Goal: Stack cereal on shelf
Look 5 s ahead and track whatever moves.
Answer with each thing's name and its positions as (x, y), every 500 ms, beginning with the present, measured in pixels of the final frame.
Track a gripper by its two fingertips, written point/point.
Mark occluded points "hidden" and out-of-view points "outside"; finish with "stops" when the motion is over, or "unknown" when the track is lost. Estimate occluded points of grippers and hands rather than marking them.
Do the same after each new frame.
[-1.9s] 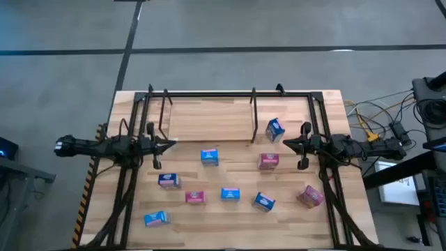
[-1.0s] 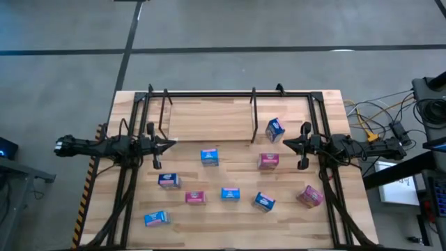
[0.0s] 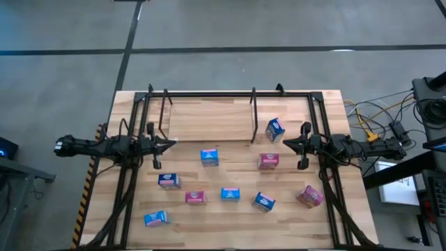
robot's left gripper: (176, 142)/(176, 142) (176, 141)/(176, 141) (160, 128)/(160, 128) (167, 127)/(167, 127) (190, 133)/(190, 133) (204, 139)/(204, 139) (208, 143)/(208, 143) (209, 149)/(209, 158) stops
robot's right gripper: (280, 145)/(280, 144) (281, 142)/(281, 142) (287, 135)/(287, 135) (287, 129)/(287, 129) (280, 127)/(280, 127) (269, 131)/(269, 131) (263, 130)/(263, 130) stops

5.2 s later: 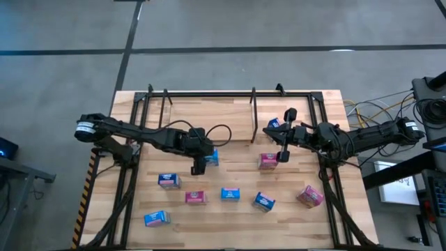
light blue cereal box: (210, 158) (210, 158) (208, 153) (194, 127) (185, 111) stops
robot's left gripper: (209, 150)/(209, 160) (209, 151)/(209, 159) (208, 146)/(206, 154) (194, 118)/(192, 126) (183, 101)/(182, 108) (183, 102)/(183, 109) (183, 100)/(183, 107) (183, 99)/(183, 107) (183, 99)/(183, 107) (182, 95)/(183, 105) (190, 110)/(190, 116)

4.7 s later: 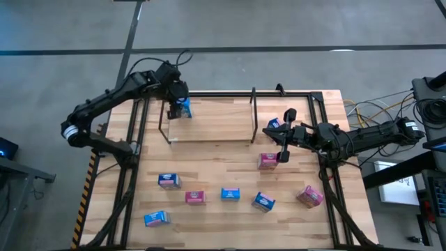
robot's left gripper: (185, 97)/(186, 106) (192, 114)/(192, 116) (189, 110)/(189, 110) (186, 108)/(186, 108) (184, 107)/(184, 107) (194, 109)/(194, 109) (193, 104)/(193, 104) (191, 103)/(191, 103) (181, 117)/(181, 117) (183, 117)/(183, 117) (184, 112)/(184, 112)

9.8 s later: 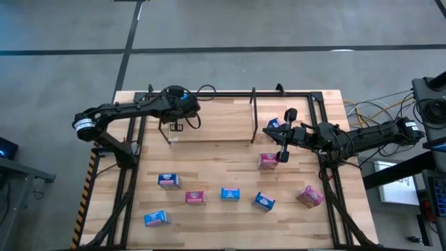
robot's left gripper: (180, 108)/(180, 108) (183, 112)/(183, 112) (183, 114)/(183, 114) (182, 110)/(182, 110) (184, 113)/(184, 113) (200, 118)/(200, 118) (202, 129)/(202, 129) (196, 132)/(196, 132) (186, 128)/(186, 128) stops
robot's right gripper: (262, 130)/(262, 130) (262, 130)/(262, 130) (262, 130)/(262, 130) (262, 130)/(262, 130) (262, 130)/(262, 130) (262, 130)/(262, 130) (258, 134)/(258, 133) (265, 144)/(265, 144) (268, 152)/(268, 151) (269, 159)/(270, 149) (269, 164)/(269, 152)

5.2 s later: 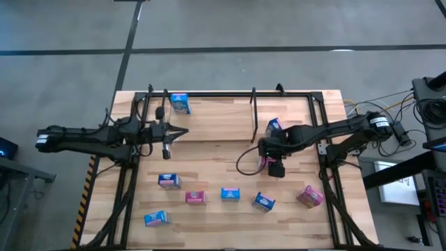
pink cereal box: (268, 162) (264, 162) (254, 158) (227, 141) (218, 121) (217, 119) (218, 120) (218, 119) (217, 119) (212, 118) (211, 118)
robot's right gripper: (268, 165)/(269, 154) (267, 164)/(267, 157) (255, 160)/(255, 154) (230, 140)/(230, 134) (220, 121)/(220, 115) (215, 121)/(216, 113) (215, 118)/(215, 110) (229, 118)/(229, 112) (229, 120)/(229, 120) (221, 117)/(221, 117) (220, 114)/(220, 114)

